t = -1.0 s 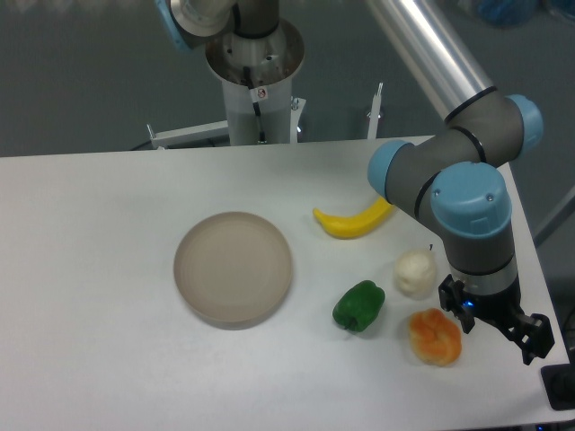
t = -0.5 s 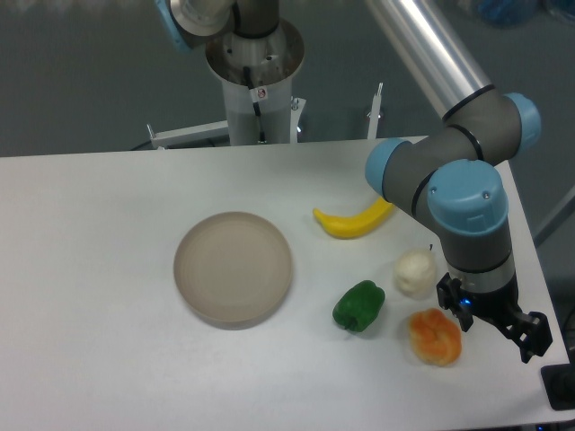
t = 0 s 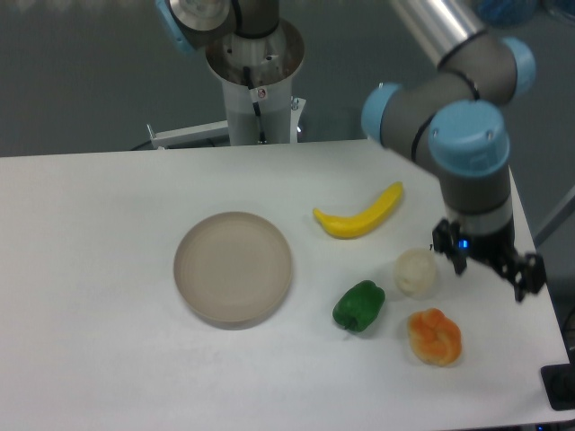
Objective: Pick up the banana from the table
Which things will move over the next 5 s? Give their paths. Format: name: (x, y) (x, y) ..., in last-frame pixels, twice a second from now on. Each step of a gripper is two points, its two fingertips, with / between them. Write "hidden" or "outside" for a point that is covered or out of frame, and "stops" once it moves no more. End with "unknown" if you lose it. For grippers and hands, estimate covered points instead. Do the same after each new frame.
yellow banana: (360, 218) (360, 218) (360, 218) (360, 218) (360, 218) (362, 219) (363, 220) (374, 225) (400, 240) (422, 262) (430, 283)
gripper: (521, 295)/(465, 270) (465, 226)/(418, 201) (406, 215)/(370, 186) (389, 217)/(356, 189) (393, 221)/(359, 194) (391, 226)/(358, 200) (385, 217)/(372, 207) (398, 218)/(387, 210) (437, 239)/(424, 231) (459, 258)/(445, 250) (469, 280)/(454, 272)

